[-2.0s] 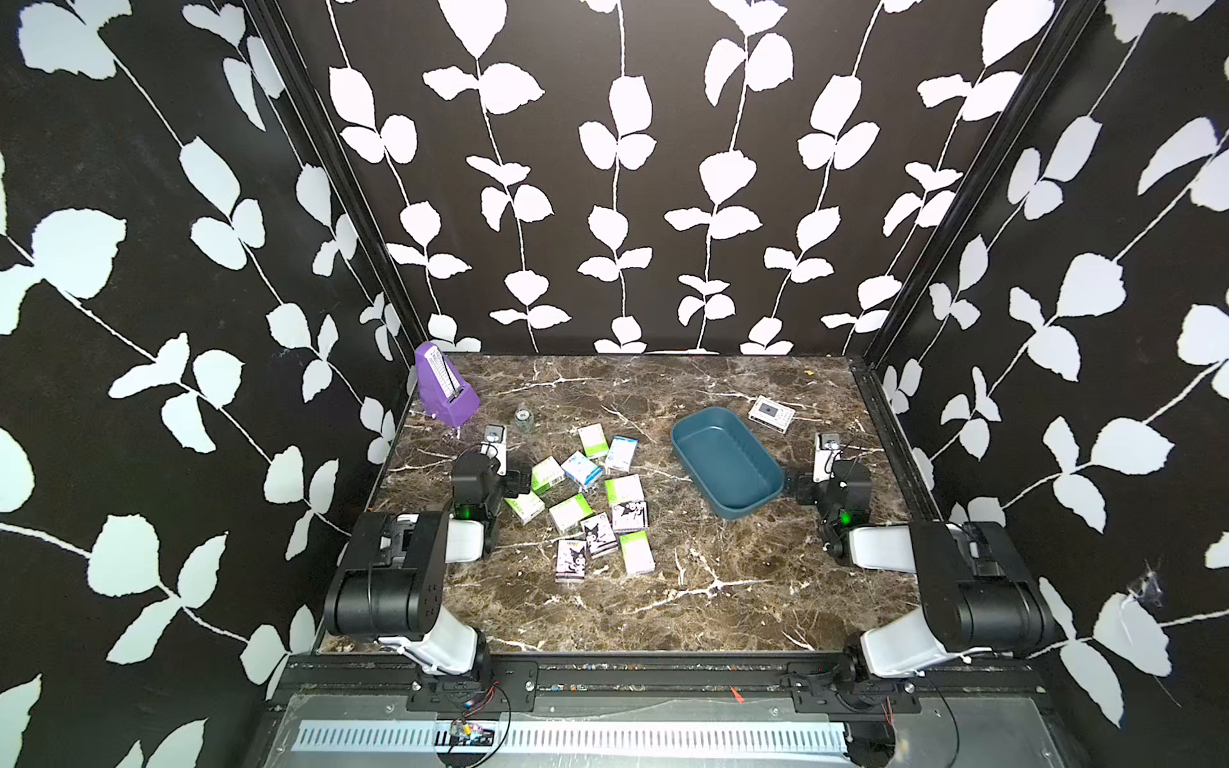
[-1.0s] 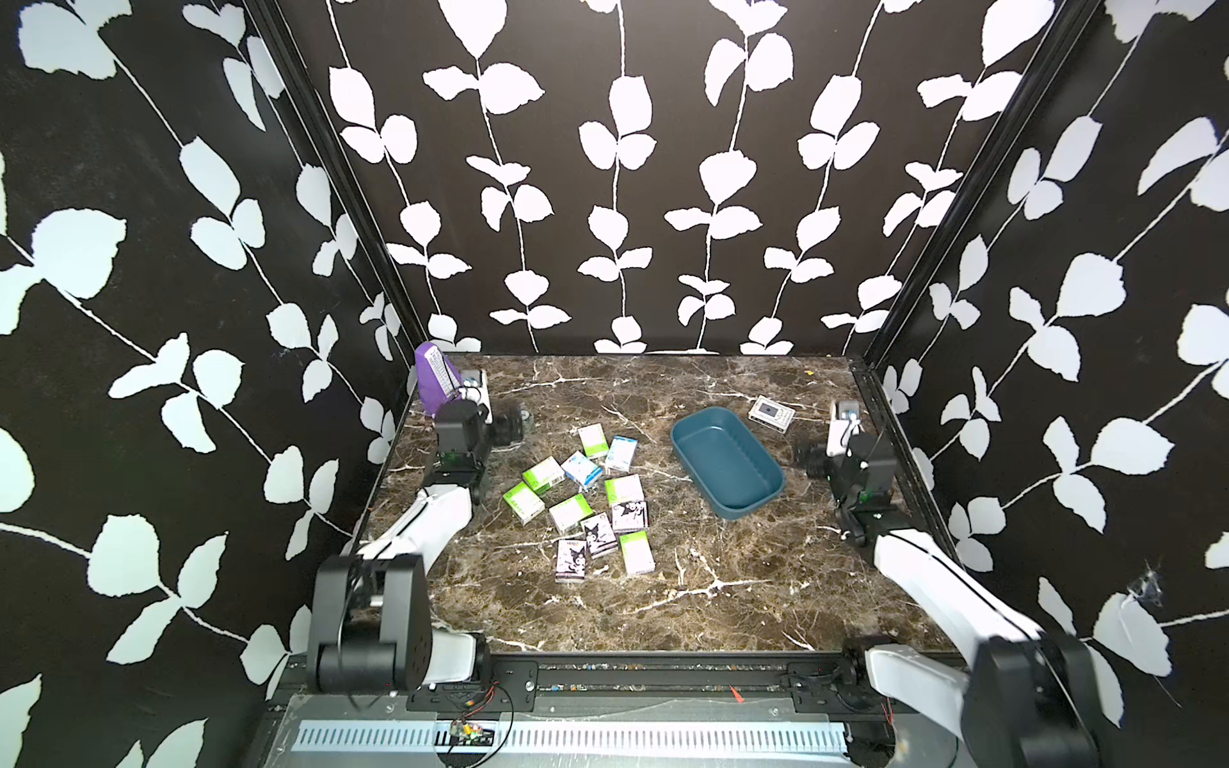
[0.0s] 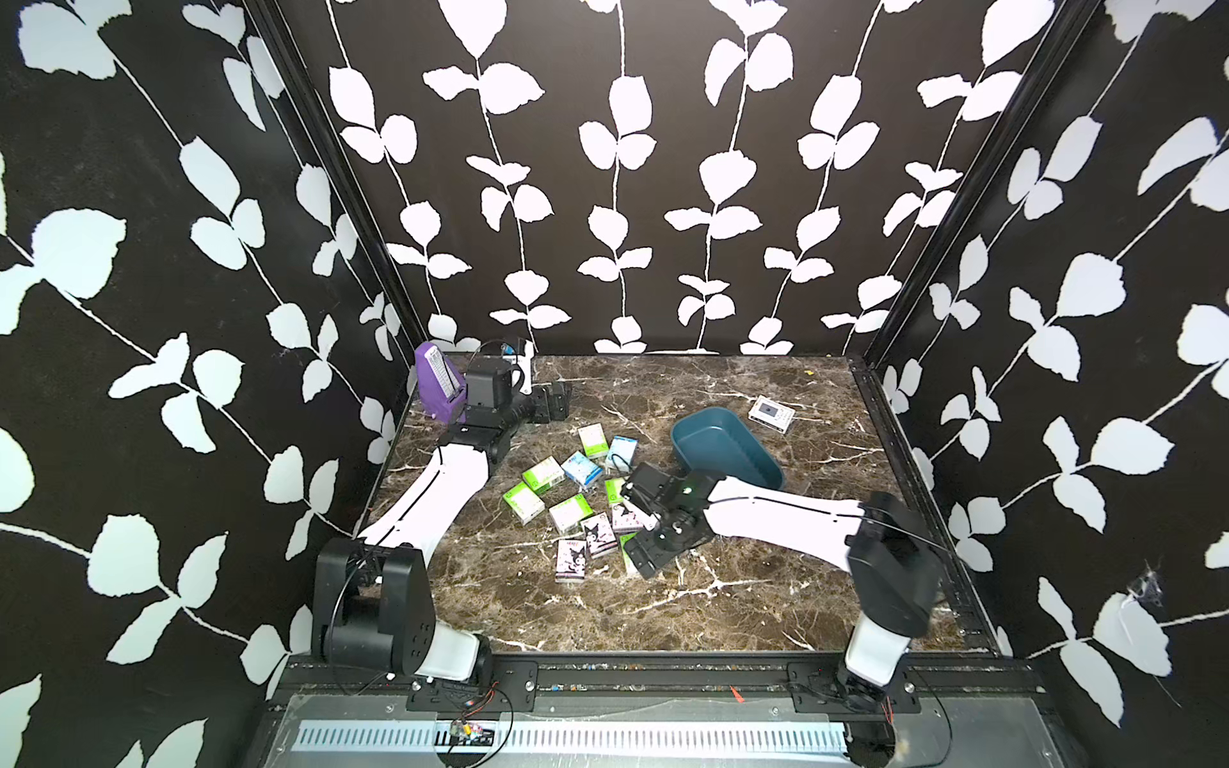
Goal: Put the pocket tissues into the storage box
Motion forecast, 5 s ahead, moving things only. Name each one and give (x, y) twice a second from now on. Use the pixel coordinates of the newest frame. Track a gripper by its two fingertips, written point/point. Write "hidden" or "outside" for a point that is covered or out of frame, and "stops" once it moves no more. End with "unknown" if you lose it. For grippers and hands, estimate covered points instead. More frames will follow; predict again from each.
green and white tissue pack: (636, 553) (636, 553) (658, 520) (683, 483) (709, 445) (707, 438) (697, 444) (689, 445) (688, 445) (688, 445) hidden
robot's left gripper: (527, 386)/(570, 387) (528, 387)/(571, 390) (528, 387)/(571, 391) (527, 390)/(570, 392) (542, 384)/(583, 384) stops
robot's right gripper: (638, 565)/(676, 538) (614, 559)/(649, 538) (626, 560)/(648, 546) (642, 538)/(650, 532) (703, 447)/(710, 444) (706, 432)/(711, 428) (695, 443)/(700, 439) (686, 446)/(692, 441) (676, 444)/(691, 434) (674, 416)/(700, 403) (637, 512)/(658, 488)

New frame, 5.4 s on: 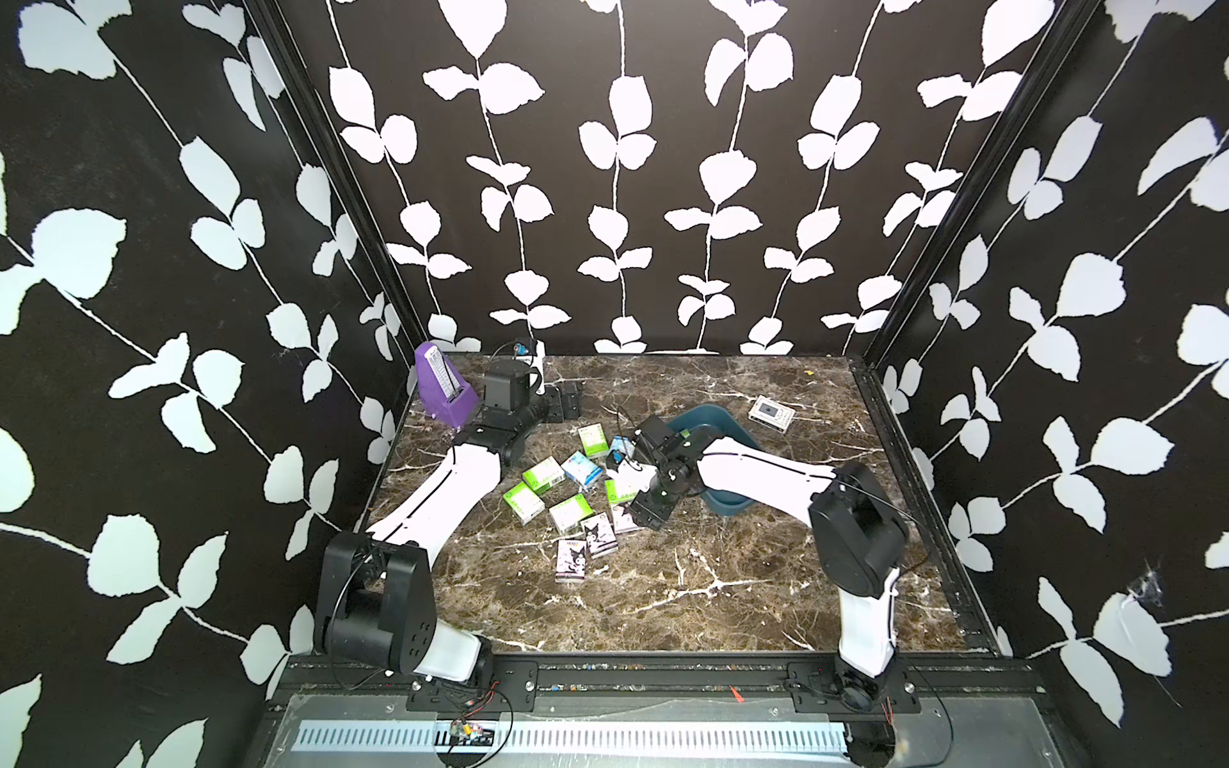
pink and black tissue pack: (630, 516) (630, 516) (630, 516) (630, 518) (631, 520) (633, 519) (650, 477) (703, 427) (707, 432) (707, 435) hidden
robot's right gripper: (637, 524)/(653, 496) (624, 523)/(637, 494) (623, 527)/(634, 499) (624, 532)/(635, 508) (628, 526)/(632, 516) (631, 519)/(634, 514) (648, 477)/(650, 476) (706, 418)/(708, 417) (708, 427)/(710, 426) (701, 429)/(709, 426) (686, 419)/(706, 410)

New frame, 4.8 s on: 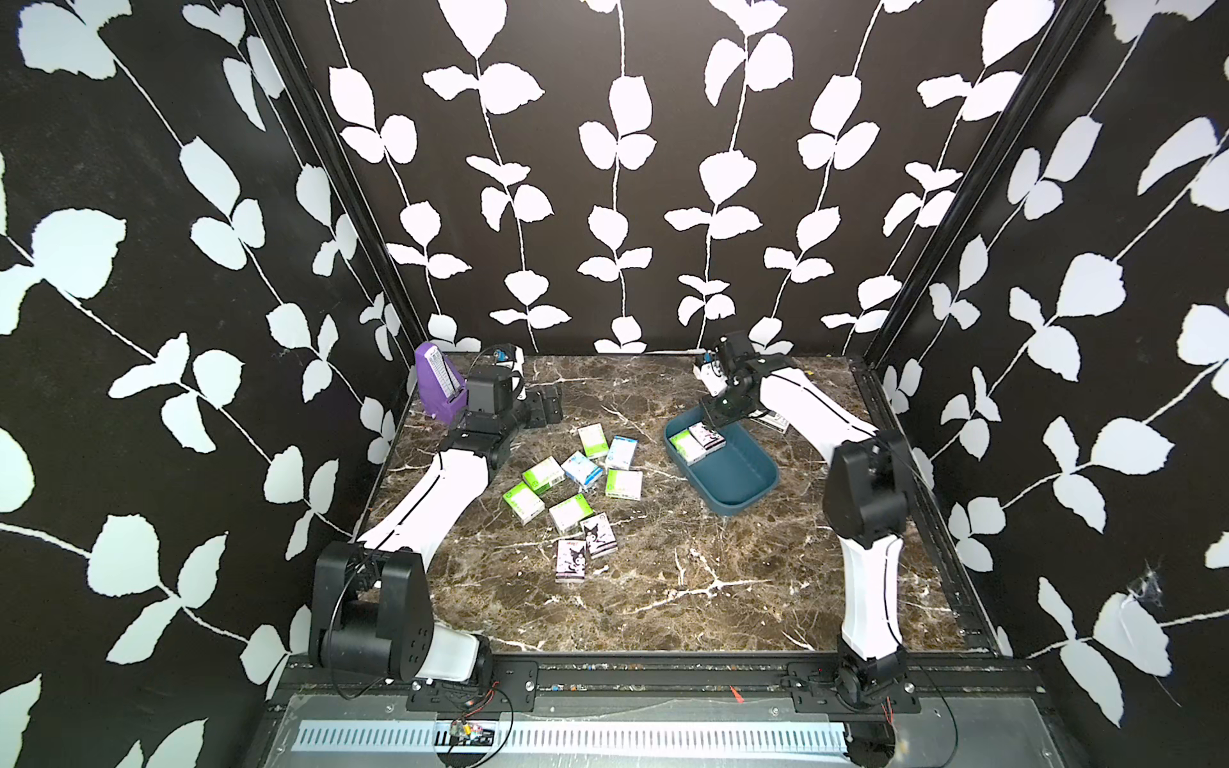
green and white tissue pack: (622, 484) (622, 484) (622, 484) (621, 485) (621, 485) (620, 484) (623, 476) (686, 419) (726, 454) stops
robot's right gripper: (702, 422)/(716, 416) (640, 471)/(660, 453) (625, 493)/(639, 470) (614, 493)/(627, 469) (616, 498)/(626, 478) (617, 490)/(623, 480) (616, 479)/(622, 470) (684, 420)/(693, 415) (721, 452)/(730, 449) stops

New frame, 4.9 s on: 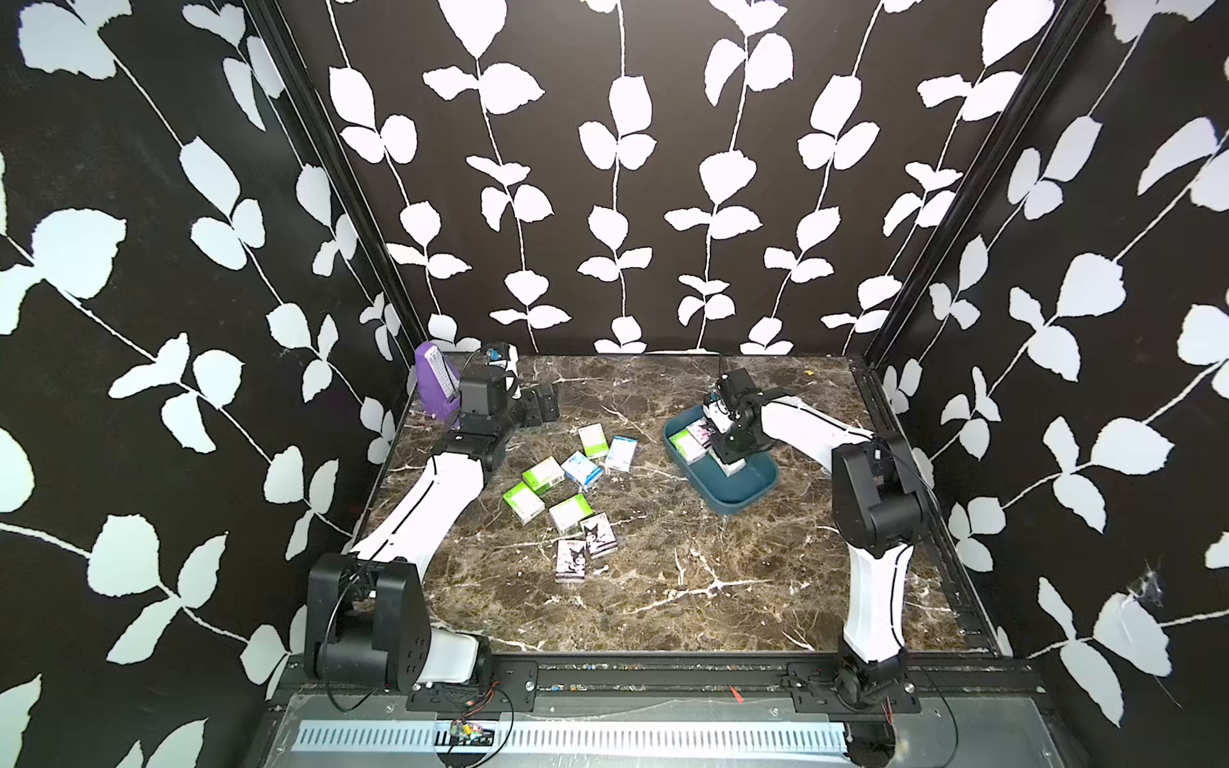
pink and black tissue pack: (597, 534) (597, 534) (597, 534) (597, 534) (597, 534) (597, 534) (597, 536) (596, 536) (599, 528) hidden (609, 499)
robot's right gripper: (723, 457)/(732, 453) (718, 458)/(737, 449) (716, 453)/(740, 441) (669, 431)/(696, 415) (614, 495)/(641, 476) (599, 529)/(625, 509) (588, 531)/(614, 510) (583, 544)/(607, 521) (596, 543)/(616, 521) (604, 539)/(621, 517) (603, 526)/(612, 514)

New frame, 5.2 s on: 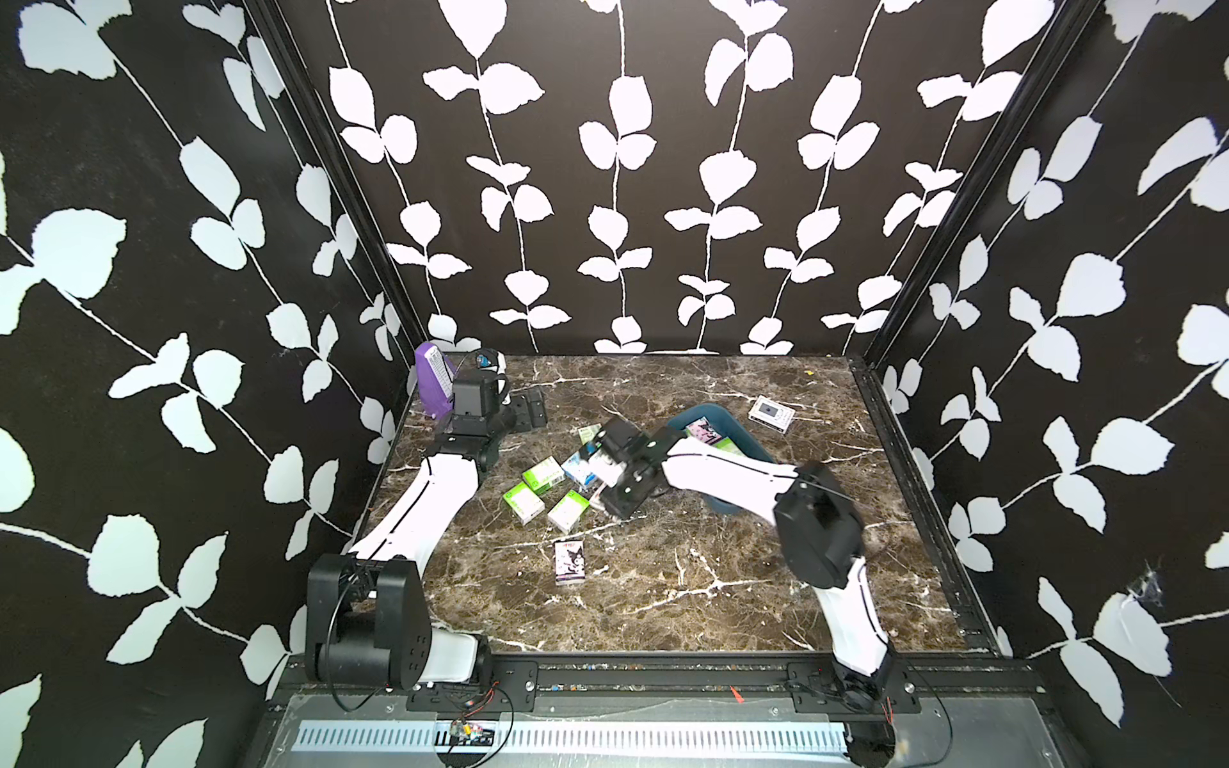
pink and black tissue pack: (609, 499) (653, 445) hidden hidden (714, 467) (714, 467) (714, 467) (714, 467) (714, 467) (713, 467) hidden
robot's right gripper: (610, 510)/(620, 501) (685, 445)/(697, 440) (704, 465)/(715, 460) (704, 478)/(715, 472) (705, 476)/(719, 469) (703, 471)/(724, 460) (708, 456)/(721, 450) (707, 473)/(717, 468) (708, 474)/(717, 468) (703, 467)/(717, 458) (624, 480)/(646, 458)

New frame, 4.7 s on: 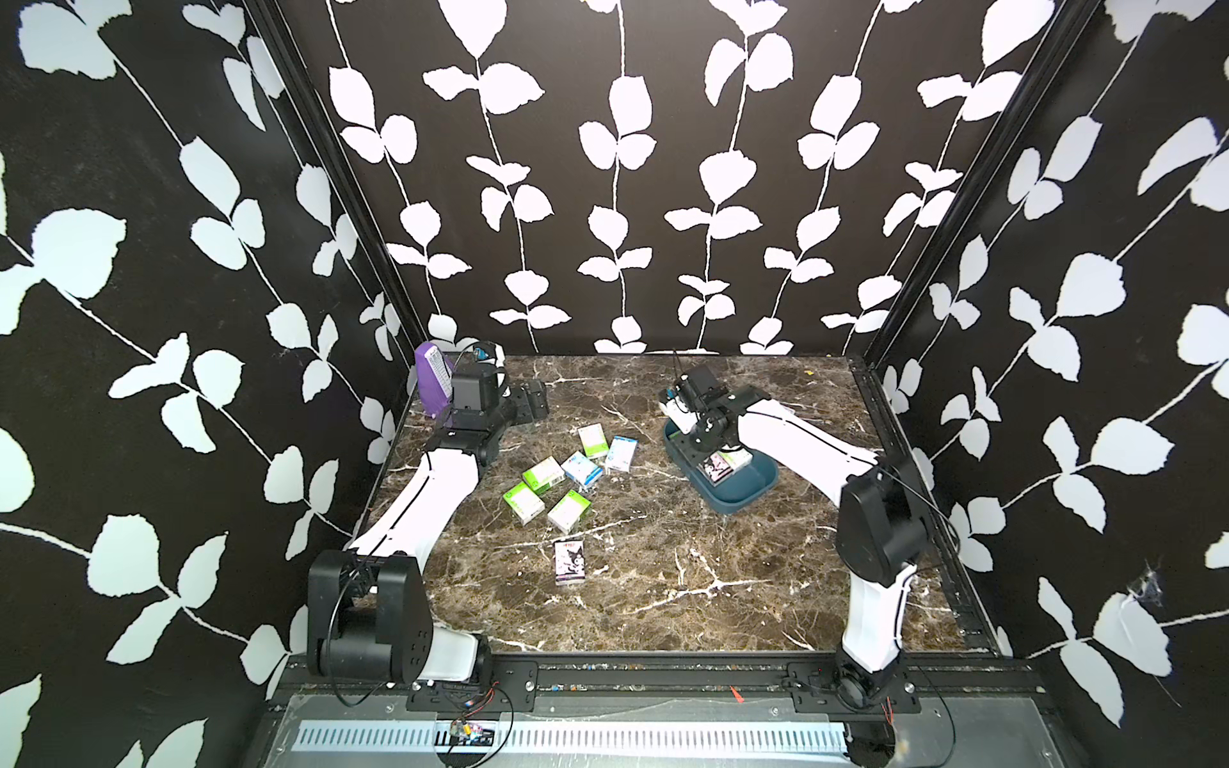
green and white tissue pack: (568, 511) (568, 511) (568, 511) (568, 511) (568, 510) (567, 509) (575, 494) (597, 457) (655, 426) (705, 414) (712, 428)
robot's right gripper: (679, 458)/(698, 444) (597, 514)/(618, 486) (572, 526)/(595, 496) (558, 530)/(583, 496) (559, 527)/(584, 496) (561, 525)/(581, 501) (563, 522)/(579, 503) (591, 468)/(608, 454) (651, 430)/(669, 420) (704, 414)/(722, 405) (703, 437)/(720, 427)

